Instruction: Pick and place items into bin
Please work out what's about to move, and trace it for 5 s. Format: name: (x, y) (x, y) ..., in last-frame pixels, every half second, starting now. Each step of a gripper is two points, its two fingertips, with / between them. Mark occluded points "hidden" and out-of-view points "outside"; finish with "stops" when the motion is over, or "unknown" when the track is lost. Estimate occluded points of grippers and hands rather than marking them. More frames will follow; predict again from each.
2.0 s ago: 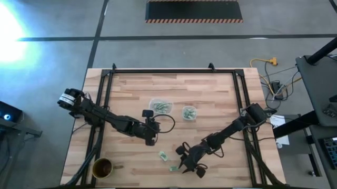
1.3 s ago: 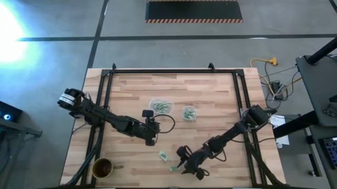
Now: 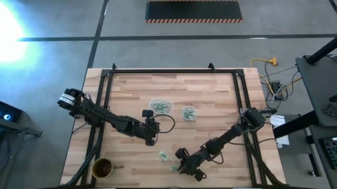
short green circuit board: (174, 169) (175, 168) (177, 160) (181, 153) (184, 135) (187, 118) (190, 112) stops
robot's left gripper: (160, 124)/(160, 129) (160, 124)/(160, 129) (160, 124)/(160, 129) (160, 124)/(160, 129) (160, 124)/(160, 129) (160, 124)/(160, 129) (160, 123)/(161, 128) (160, 123)/(161, 128) (161, 123)/(161, 128) (161, 128)/(161, 133) (163, 144)/(162, 149)
robot's right gripper: (179, 171)/(177, 169) (178, 169)/(178, 169) (180, 162)/(180, 162) (183, 155)/(183, 155) (185, 138)/(185, 138) (189, 119)/(189, 119) (191, 114)/(191, 114) (191, 115)/(191, 115) (192, 116)/(193, 114) (192, 118)/(193, 114) (197, 128)/(197, 125)

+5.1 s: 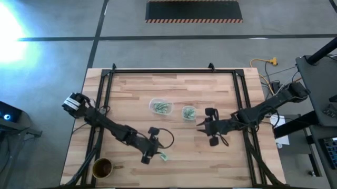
long green circuit board: (164, 156) (164, 156) (164, 156) (163, 156) (162, 147) (163, 123) (165, 106) stops
robot's left gripper: (163, 147)/(162, 152) (165, 153)/(163, 157) (164, 154)/(162, 158) (163, 155)/(163, 157) (165, 151)/(165, 151) (165, 116)/(165, 117) (165, 104)/(165, 104) (163, 104)/(164, 106) (163, 102)/(164, 107) (159, 93)/(161, 98) (146, 93)/(148, 98)
robot's right gripper: (197, 129)/(197, 126) (197, 130)/(197, 127) (197, 129)/(197, 127) (197, 129)/(197, 127) (197, 129)/(197, 127) (197, 129)/(197, 127) (197, 129)/(197, 127) (197, 129)/(197, 127) (196, 129)/(196, 127) (204, 114)/(204, 112) (212, 110)/(212, 108)

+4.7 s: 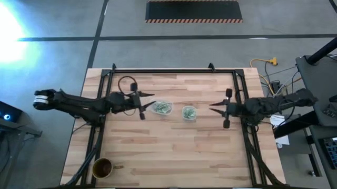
robot's left gripper: (155, 95)/(156, 100) (142, 94)/(144, 99) (136, 96)/(138, 101) (133, 97)/(135, 102) (131, 100)/(132, 105) (133, 103)/(134, 108) stops
robot's right gripper: (209, 109)/(209, 106) (211, 110)/(211, 108) (214, 110)/(214, 108) (218, 110)/(218, 108) (215, 111)/(215, 108) (213, 114)/(213, 112) stops

